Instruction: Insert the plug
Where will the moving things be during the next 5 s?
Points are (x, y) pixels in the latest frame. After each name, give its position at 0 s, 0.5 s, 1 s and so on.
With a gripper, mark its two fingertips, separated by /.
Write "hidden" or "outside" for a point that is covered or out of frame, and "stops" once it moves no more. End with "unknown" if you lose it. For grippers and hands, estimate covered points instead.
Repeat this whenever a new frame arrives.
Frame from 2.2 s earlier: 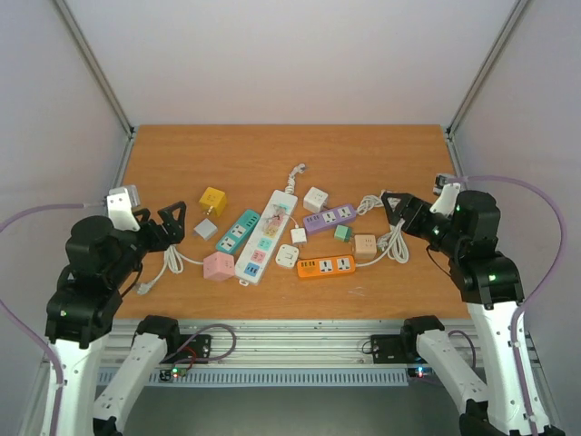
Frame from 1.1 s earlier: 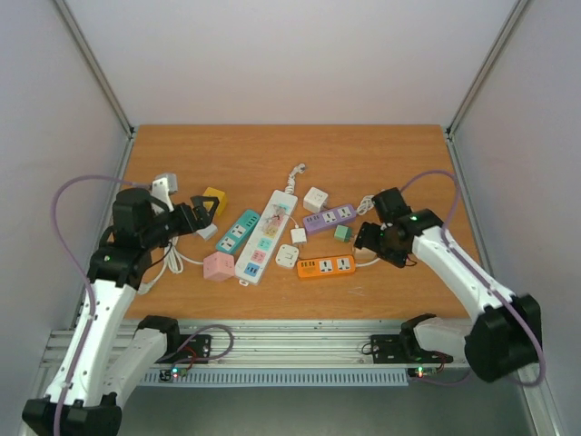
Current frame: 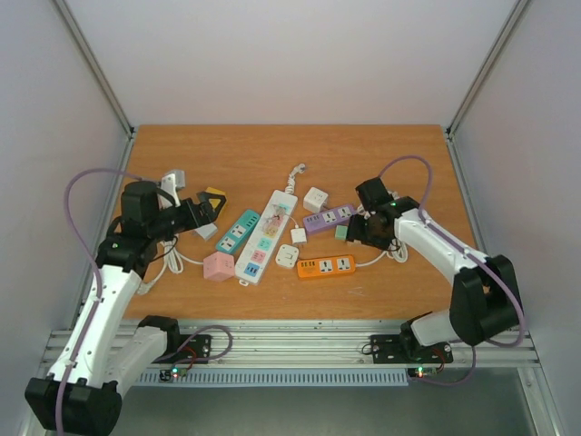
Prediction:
beige cube adapter: (360, 234) (307, 212) (271, 189) (259, 173) (256, 175) (252, 182) (237, 199) (239, 204) (245, 207) (252, 212) (259, 216)
white charger with pink cable: (298, 235) (298, 235) (298, 235) (298, 235) (298, 235) (298, 235) (298, 235) (299, 236) (314, 233) (333, 228) (333, 228)
purple power strip: (330, 218) (330, 218) (330, 218) (330, 218) (330, 218) (330, 218) (330, 218) (330, 218) hidden hidden (357, 206)
robot's left gripper: (200, 205)/(226, 198) (225, 212)/(244, 204) (244, 201)/(249, 184) (251, 191)/(253, 175) (255, 187)/(255, 175) (247, 192)/(251, 182) (227, 210)/(239, 201) (229, 213)/(242, 204) (234, 216)/(246, 207) (241, 221)/(253, 212) (251, 224)/(261, 215)
robot's right gripper: (347, 236)/(368, 233) (301, 213)/(314, 212) (268, 192)/(275, 195) (257, 176)/(262, 181) (254, 178)/(259, 185) (258, 187)/(268, 191) (275, 228)/(289, 225) (276, 235)/(287, 231) (288, 225)/(309, 220) (295, 213)/(320, 203) (268, 231)/(275, 202)

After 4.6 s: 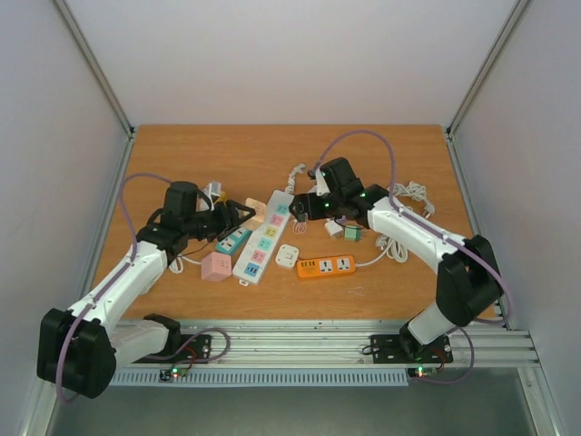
beige cube adapter: (254, 213) (260, 217) (261, 217) (261, 216) (267, 215) (281, 203) (285, 198) stops
robot's left gripper: (244, 222)/(255, 213) (252, 226)/(261, 216) (252, 226)/(261, 217) (251, 227)/(260, 218) (222, 220)/(245, 208) (188, 219)/(220, 214) (189, 211)/(221, 208) stops
robot's right gripper: (290, 213)/(312, 197) (263, 236)/(267, 204) (254, 234)/(254, 202) (253, 229)/(253, 207) (261, 230)/(263, 208) (276, 207)/(281, 190) stops

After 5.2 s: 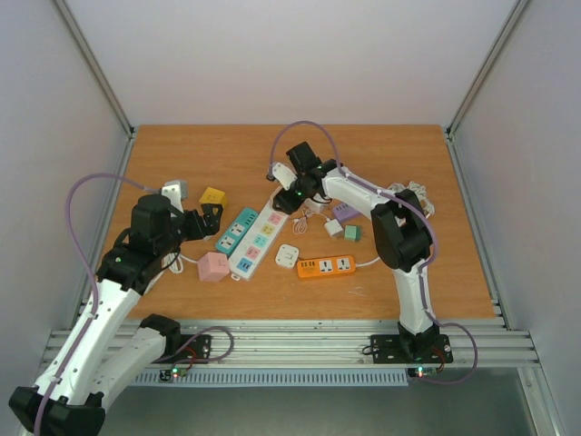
robot's left gripper: (190, 211)/(222, 207) (190, 211)/(222, 207) (190, 211)/(222, 207) (190, 211)/(222, 207) (190, 212)/(222, 208) (190, 212)/(222, 208) (190, 212)/(222, 208) (182, 220)/(215, 213) (179, 257)/(211, 242) (196, 276)/(217, 260) (200, 273)/(215, 260)
robot's right gripper: (278, 207)/(283, 190) (277, 207)/(283, 191) (277, 210)/(283, 193) (281, 216)/(291, 194) (280, 208)/(288, 190) (281, 209)/(289, 194) (280, 207)/(289, 192) (269, 206)/(286, 183) (280, 213)/(302, 196) (271, 228)/(291, 212) (269, 227)/(288, 211)

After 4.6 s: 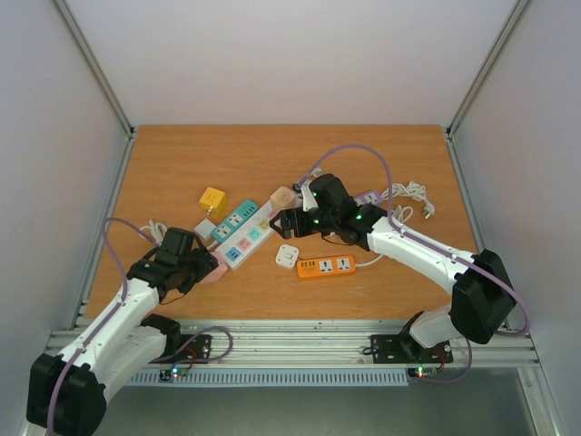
pink cube adapter: (212, 267) (216, 258) (224, 250) (251, 245) (251, 247) (255, 247) (266, 240) (268, 219) (263, 218) stops
robot's left gripper: (197, 275)/(216, 260) (199, 273)/(215, 261) (213, 251)/(229, 241) (238, 248)/(251, 242) (242, 249)/(253, 245) (240, 251)/(253, 247) (195, 229)/(220, 221) (164, 227)/(196, 217) (154, 232)/(189, 223) stops
robot's right gripper: (271, 228)/(290, 212) (269, 227)/(288, 210) (268, 241)/(276, 210) (261, 257)/(265, 219) (250, 266)/(248, 232) (250, 263)/(247, 237) (263, 253)/(267, 230) (259, 227)/(268, 208) (254, 225)/(264, 207) stops

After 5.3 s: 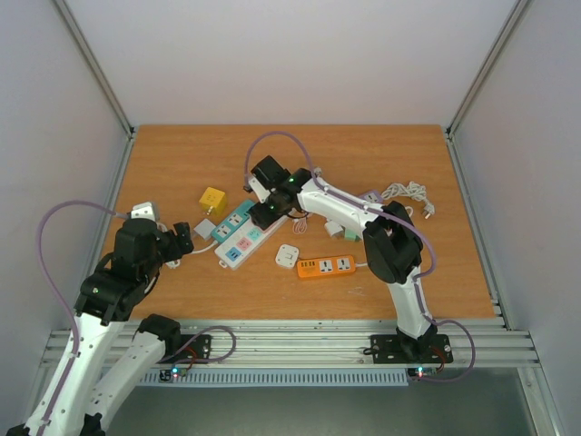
robot's right gripper: (256, 222)/(266, 204) (256, 222)/(266, 204) (256, 221)/(266, 205) (255, 221)/(267, 205) (255, 220)/(267, 205) (251, 227)/(263, 212) (251, 227)/(262, 212) (251, 232)/(260, 214) stops

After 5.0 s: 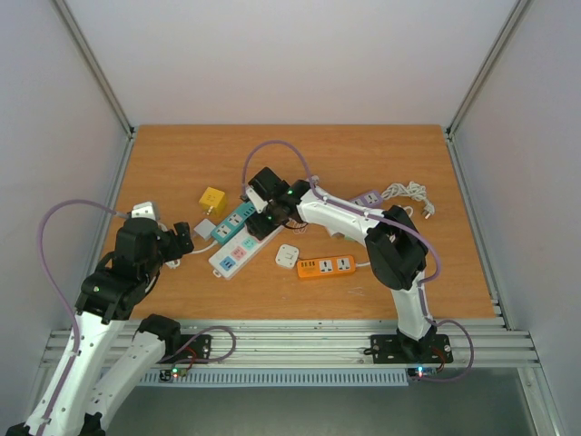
flat white square adapter: (287, 256) (287, 256) (287, 256) (287, 256) (287, 256) (287, 256) (287, 256) (287, 256) (284, 258) (283, 259) (273, 235)
robot's left gripper: (153, 233)/(188, 225) (153, 233)/(188, 225) (153, 234)/(188, 225) (153, 234)/(189, 225) (155, 234)/(190, 226) (168, 236)/(202, 228) (179, 237)/(210, 230) (180, 238)/(211, 230) (178, 237)/(209, 229) (180, 238)/(211, 229) (205, 233)/(228, 227)
robot's right gripper: (251, 233)/(260, 215) (252, 234)/(261, 216) (253, 235)/(262, 217) (253, 235)/(263, 217) (260, 231)/(274, 211) (278, 231)/(300, 211) (275, 252)/(304, 241) (270, 253)/(299, 244) (273, 258)/(294, 248) (271, 257)/(289, 248) (263, 228)/(282, 223)

